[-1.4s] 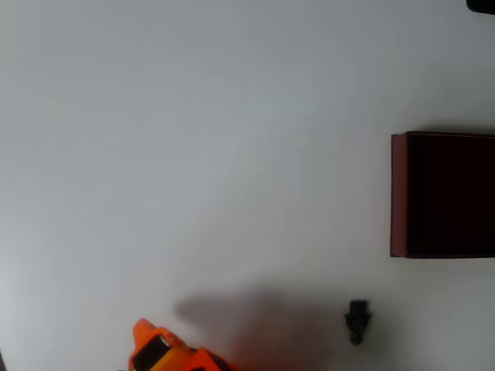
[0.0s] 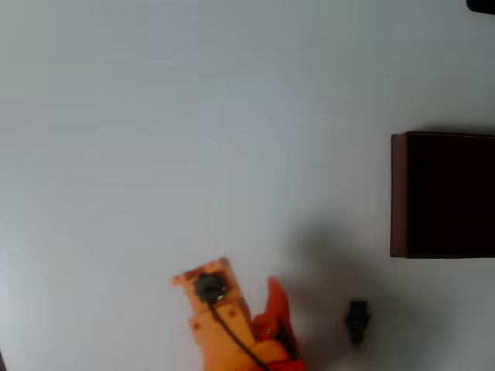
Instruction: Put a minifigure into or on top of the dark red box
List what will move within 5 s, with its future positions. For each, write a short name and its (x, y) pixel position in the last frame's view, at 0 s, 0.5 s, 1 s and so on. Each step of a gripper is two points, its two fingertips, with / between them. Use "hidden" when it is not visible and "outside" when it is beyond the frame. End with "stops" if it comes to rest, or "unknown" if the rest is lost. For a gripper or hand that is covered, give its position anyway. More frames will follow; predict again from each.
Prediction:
black minifigure: (357, 321) hidden hidden (357, 321) hidden hidden (355, 317) hidden hidden hidden (424, 184)
gripper: (239, 300)/(269, 287) (296, 301)/(333, 301) (334, 297)/(371, 299) (356, 320)/(391, 324) (341, 335)/(375, 341) (326, 337)/(357, 340) (338, 328)/(350, 328) (341, 324)/(347, 324) (411, 244)/(419, 243) (421, 220)/(450, 211) (277, 229)/(285, 216)

